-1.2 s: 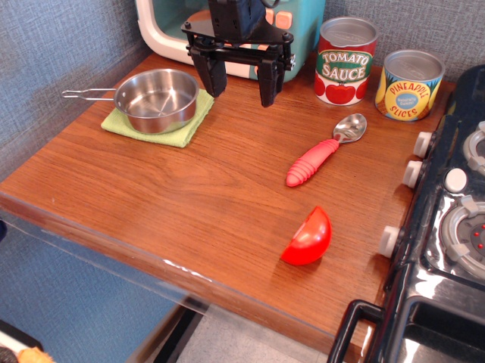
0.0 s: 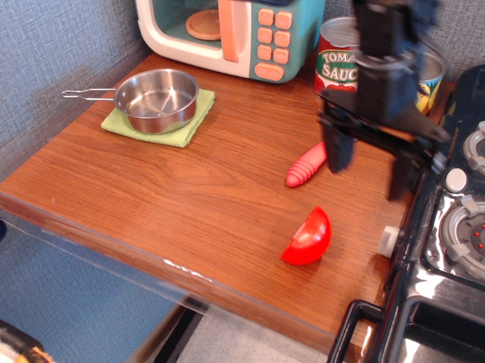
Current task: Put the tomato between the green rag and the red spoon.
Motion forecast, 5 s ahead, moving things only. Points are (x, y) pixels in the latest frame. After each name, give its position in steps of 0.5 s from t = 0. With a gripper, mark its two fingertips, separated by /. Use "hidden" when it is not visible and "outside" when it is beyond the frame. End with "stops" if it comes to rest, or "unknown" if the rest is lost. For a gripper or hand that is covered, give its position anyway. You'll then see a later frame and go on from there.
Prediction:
red toy tomato half: (308, 237) (308, 234) (308, 230) (308, 227) hidden (318, 206) (321, 201) (324, 196) (317, 192) (320, 184) (314, 98)
black robot gripper: (337, 171)/(396, 199) (317, 194)/(374, 222) (297, 217)/(353, 245) (277, 240)/(332, 268) (284, 250)/(312, 265) (288, 241)/(322, 256) (293, 228)/(343, 245) (296, 217)/(356, 233) (290, 207)/(339, 219) (297, 198)/(338, 209) (293, 113)/(332, 123)

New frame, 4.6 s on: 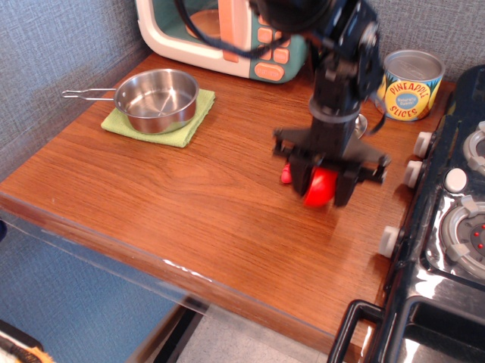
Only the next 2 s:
red toy tomato half: (322, 181) (310, 100) (294, 113) (277, 125) (267, 133)
black robot gripper: (299, 195)/(340, 206) (290, 111)/(330, 122) (277, 103)/(323, 114) (265, 94)/(316, 105) (257, 89)/(311, 101)

